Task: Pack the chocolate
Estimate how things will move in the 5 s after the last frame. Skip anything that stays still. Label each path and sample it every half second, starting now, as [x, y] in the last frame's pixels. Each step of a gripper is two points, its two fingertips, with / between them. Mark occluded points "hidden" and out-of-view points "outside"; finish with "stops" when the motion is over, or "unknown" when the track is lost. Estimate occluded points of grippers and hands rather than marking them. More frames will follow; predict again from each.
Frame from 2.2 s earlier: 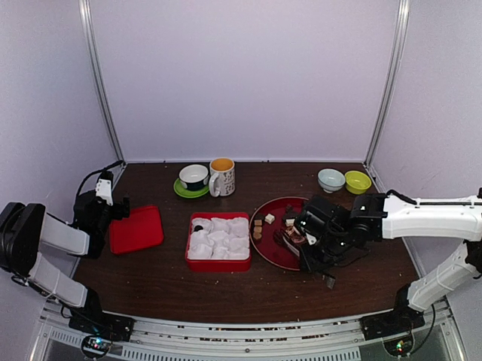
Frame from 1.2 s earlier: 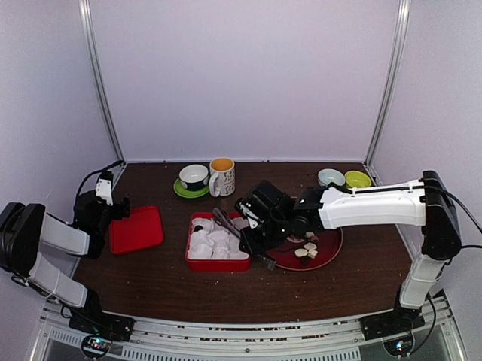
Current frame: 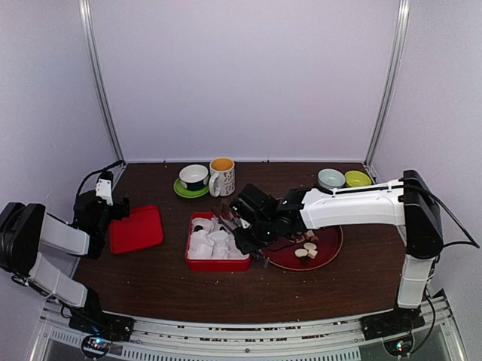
metal tongs: [241, 235] [245, 229] [261, 225] [285, 235] [294, 237] [298, 237] [308, 240] [326, 245] [323, 249] [320, 248] [317, 248]
right gripper: [239, 247]/[252, 238] [242, 242]/[256, 233] [257, 238]/[272, 229] [282, 248]/[297, 239] [291, 249]/[306, 241] [295, 249]/[310, 241] [304, 253]/[319, 244] [323, 257]/[338, 249] [321, 259]/[334, 251] [318, 258]/[331, 251] [315, 256]/[327, 250]

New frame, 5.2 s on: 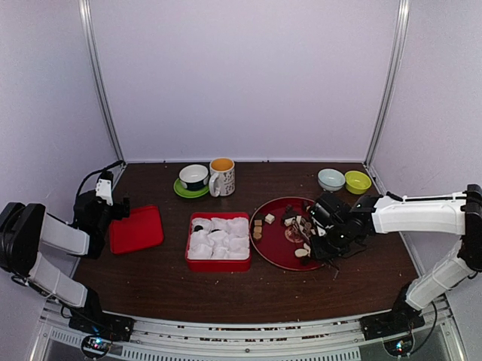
metal tongs: [316, 247] [316, 235] [286, 230] [261, 228] [260, 233] [261, 235] [280, 229] [303, 233] [317, 251] [326, 265] [336, 275]
white square chocolate: [300, 223] [295, 211] [261, 205] [237, 204] [239, 212] [241, 222] stops
right gripper: [314, 256]/[325, 250] [315, 246]/[326, 239] [285, 242]/[296, 234] [260, 240]/[272, 232] [259, 244]/[271, 236] [259, 246]/[273, 238] [277, 242]/[292, 233] [299, 247]/[315, 238] [315, 262]/[330, 254] [324, 274]/[338, 266] [333, 285]/[346, 276]

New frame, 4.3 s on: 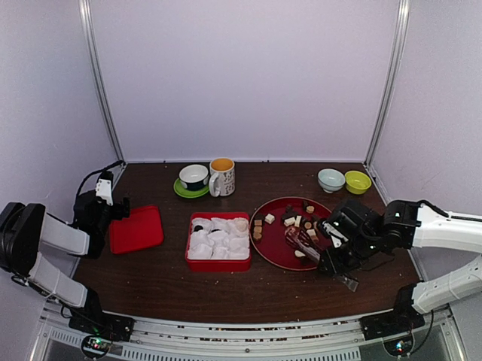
metal tongs: [322, 260] [332, 271] [338, 277] [336, 272] [333, 262] [312, 243] [258, 242] [231, 251] [232, 248] [254, 243] [299, 259]
dark round chocolate: [304, 260] [304, 260] [304, 258] [304, 253] [301, 240] [279, 216] [225, 216] [202, 232] [202, 239] stops
right gripper: [320, 270]/[334, 262] [329, 281]/[343, 272] [335, 286]/[348, 278] [333, 282]/[346, 274] [330, 272]/[342, 264] [309, 254]/[320, 246] [255, 251]/[266, 244] [229, 260]/[241, 252] [229, 258]/[242, 250] [251, 254]/[266, 245] [296, 270]/[310, 261]

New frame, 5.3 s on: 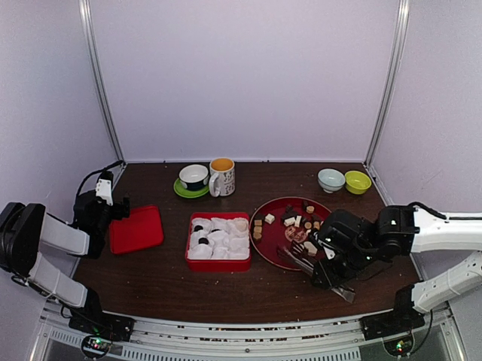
metal tongs: [319, 273] [325, 276] [320, 273] [318, 270] [308, 254] [269, 249] [245, 249] [241, 248] [245, 244] [273, 235] [315, 258]
white oval chocolate: [298, 249] [298, 249] [298, 249] [296, 248] [280, 231] [239, 225] [218, 226] [216, 233] [215, 238] stops
right gripper: [313, 283]/[328, 274] [320, 286]/[334, 277] [316, 282]/[330, 274] [316, 278]/[327, 271] [305, 264]/[317, 256] [268, 258]/[279, 251] [243, 258]/[254, 251] [237, 258]/[251, 250] [242, 255]/[257, 246] [270, 248]/[285, 239] [313, 269]/[328, 260]

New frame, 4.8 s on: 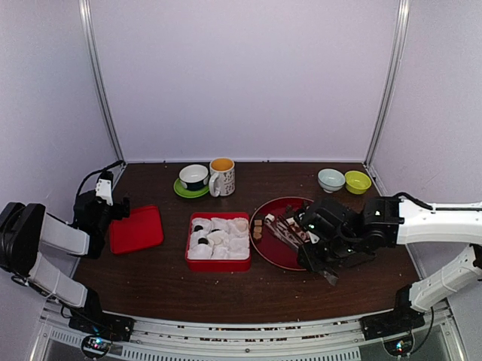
metal tongs: [301, 252] [332, 265] [342, 272] [338, 273] [337, 274] [336, 270] [326, 259] [299, 250] [272, 252] [264, 253] [277, 249]
white square chocolate: hidden [313, 251] [313, 251] [313, 251] [313, 251] [311, 246] [299, 233] [269, 223] [244, 228] [236, 234] [234, 237]
right gripper: [299, 263]/[314, 254] [328, 277]/[343, 268] [338, 283]/[353, 274] [335, 284]/[348, 276] [334, 284]/[345, 276] [333, 280]/[344, 272] [323, 269]/[335, 262] [296, 261]/[308, 253] [270, 262]/[282, 255] [262, 264]/[274, 256] [274, 260]/[288, 252]

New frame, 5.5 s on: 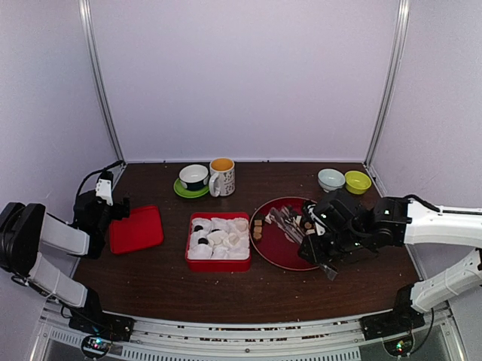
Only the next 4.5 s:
metal tongs: [304, 244] [330, 256] [340, 268] [340, 273] [332, 269] [327, 265] [313, 255] [294, 245] [256, 252] [237, 259]
white oval chocolate: hidden [310, 244] [310, 244] [310, 244] [308, 243] [305, 242] [285, 232] [260, 219] [220, 234] [201, 247]
right gripper: [300, 255]/[314, 246] [327, 267]/[341, 258] [336, 279]/[350, 270] [335, 283]/[349, 274] [328, 278]/[341, 270] [325, 273]/[336, 266] [311, 265]/[322, 258] [293, 255]/[303, 248] [256, 262]/[265, 253] [236, 269]/[246, 259]

